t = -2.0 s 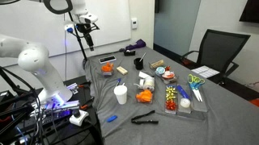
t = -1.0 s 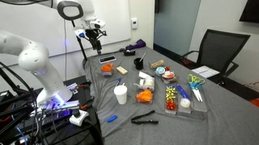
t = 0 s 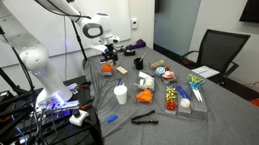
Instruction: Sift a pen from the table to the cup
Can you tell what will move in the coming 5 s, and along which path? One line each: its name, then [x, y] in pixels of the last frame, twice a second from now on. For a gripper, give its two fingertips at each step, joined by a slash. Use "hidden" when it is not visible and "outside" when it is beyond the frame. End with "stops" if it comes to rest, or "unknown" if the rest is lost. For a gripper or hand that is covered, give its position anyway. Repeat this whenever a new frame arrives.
gripper: [115, 65]/[107, 62] [118, 69]/[110, 67] [119, 71]/[111, 68] [120, 73]/[111, 70] [121, 76]/[113, 74] [122, 80]/[114, 77] [122, 81]/[114, 78] [120, 81]/[115, 79] [120, 81]/[115, 79] [120, 82]/[116, 80] [119, 81]/[118, 81]

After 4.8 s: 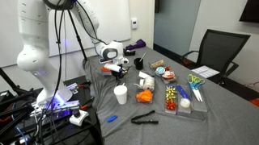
pen with blue cap: [117, 85] [116, 84] [116, 84] [116, 84] [117, 82] [118, 77] [120, 74] [125, 64] [131, 57] [137, 52] [141, 54]
gripper: [119, 82]/[117, 81] [120, 81]/[118, 80] [121, 82]/[117, 80] [120, 82]/[118, 81] [121, 80]/[120, 79] [123, 75]/[121, 74] [125, 71]/[123, 70] [130, 61]/[128, 60] [135, 52]/[134, 51] [140, 48]/[139, 47] [144, 49]/[143, 48]

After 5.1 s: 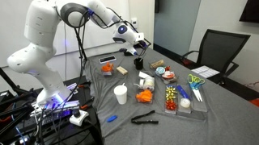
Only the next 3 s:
pen with blue cap: [141, 54] [141, 59] stops
gripper: [145, 49]/[144, 48] [146, 55]/[144, 54] [143, 58]/[141, 57] [142, 60]/[137, 57] [142, 60]/[135, 57] [139, 64]/[132, 61] [136, 65]/[129, 62]

